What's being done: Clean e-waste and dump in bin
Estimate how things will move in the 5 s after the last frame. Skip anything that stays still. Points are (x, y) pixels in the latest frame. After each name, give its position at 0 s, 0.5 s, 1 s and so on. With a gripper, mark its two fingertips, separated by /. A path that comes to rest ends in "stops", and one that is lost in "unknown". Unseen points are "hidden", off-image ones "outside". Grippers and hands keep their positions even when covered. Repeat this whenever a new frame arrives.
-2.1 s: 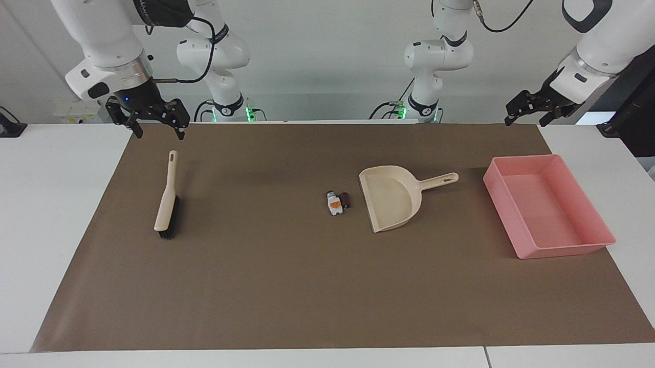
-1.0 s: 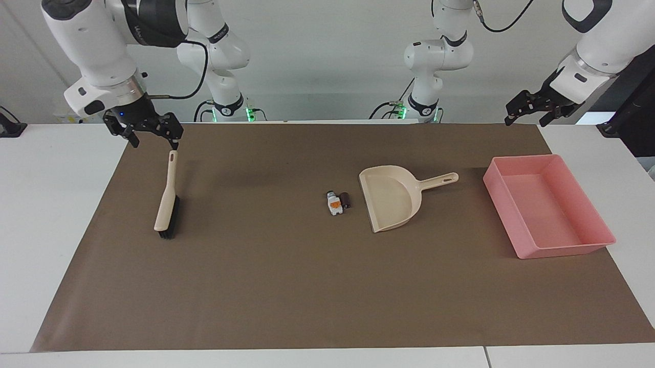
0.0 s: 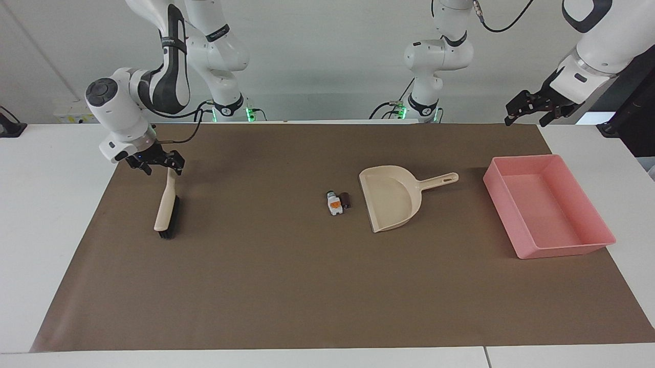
beige hand brush: (167, 200) (167, 200) (167, 200) (167, 200) (166, 200) (171, 197) (211, 190) (268, 186) (299, 187) (313, 191) (339, 186)
small white bottle with colourful label: (335, 203) (335, 203) (335, 203) (335, 203) (335, 203) (335, 203) (335, 203) (335, 203) (335, 203) (335, 203) (349, 198)
small black electronic part: (345, 200) (345, 200) (345, 200) (345, 200) (345, 200) (345, 200) (345, 200) (345, 200) (345, 200) (345, 200) (360, 196)
robot's left gripper: (511, 121)/(543, 122) (510, 120)/(542, 121) (509, 124)/(544, 128) (487, 127)/(520, 143) (456, 142)/(476, 164) (434, 162)/(446, 184) (424, 168)/(434, 189) (424, 179)/(428, 188) (425, 181)/(429, 188) (429, 182)/(432, 189) (432, 180)/(435, 187)
robot's right gripper: (150, 173)/(178, 174) (157, 174)/(184, 174) (163, 176)/(181, 175) (165, 176)/(179, 175) (167, 176)/(179, 175) (170, 174)/(177, 174) (201, 164)/(209, 163) (264, 157)/(272, 156) (291, 159)/(299, 158) (301, 167)/(308, 166) (323, 159)/(330, 158)

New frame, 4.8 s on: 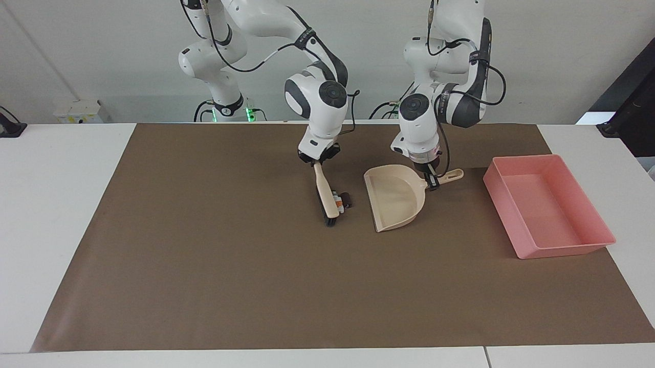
beige hand brush: (326, 191) (358, 178) (374, 166) (357, 160) (316, 170) (246, 185) (156, 182) (147, 193) (156, 204) stops
beige dustpan: (401, 195) (402, 194) (402, 193) (402, 193) (402, 192) (410, 192) (467, 178) (509, 172) (546, 171) (581, 177) (598, 181)
small white bottle with colourful label: (337, 202) (370, 192) (389, 184) (385, 183) (384, 181) (392, 180) (448, 165) (491, 159) (526, 159) (556, 166) (543, 186)
small black electronic part: (346, 200) (383, 189) (404, 183) (396, 187) (395, 185) (404, 186) (470, 174) (512, 168) (548, 167) (576, 171) hidden
robot's left gripper: (430, 181)/(434, 188) (432, 179)/(435, 187) (432, 179)/(435, 187) (433, 179)/(435, 187) (432, 181)/(435, 189) (440, 184)/(444, 192) (502, 172)/(506, 180) (535, 169)/(540, 178) (590, 162)/(595, 171) (636, 157)/(642, 166) (652, 156)/outside
robot's right gripper: (313, 165)/(320, 164) (349, 150)/(355, 147) (365, 140)/(372, 137) (345, 135)/(352, 133) (305, 143)/(313, 142) (240, 155)/(249, 155) (158, 147)/(168, 147) (148, 167)/(156, 167) (159, 178)/(167, 178) (158, 179)/(170, 178) (127, 183)/(159, 181)

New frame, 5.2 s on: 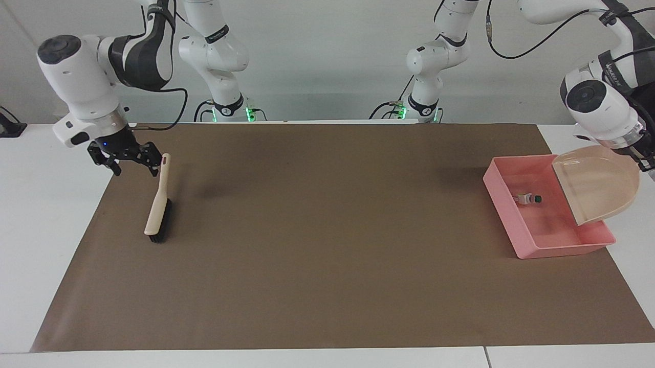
beige dustpan: (601, 183) (605, 183) (599, 175) (532, 179) (455, 188) (408, 192) (395, 197) stops
robot's left gripper: (652, 154)/outside outside outside (585, 158)/(590, 167) (483, 176)/(485, 185) (436, 185)/(437, 193) (424, 190)/(426, 198) (428, 170)/(446, 187) (451, 168)/(482, 171) (502, 153)/(534, 150) (525, 127)/(560, 124)
robot's right gripper: (119, 173)/(154, 174) (106, 133)/(142, 140) (112, 138)/(148, 145) (122, 137)/(158, 143) (132, 128)/(169, 132) stops

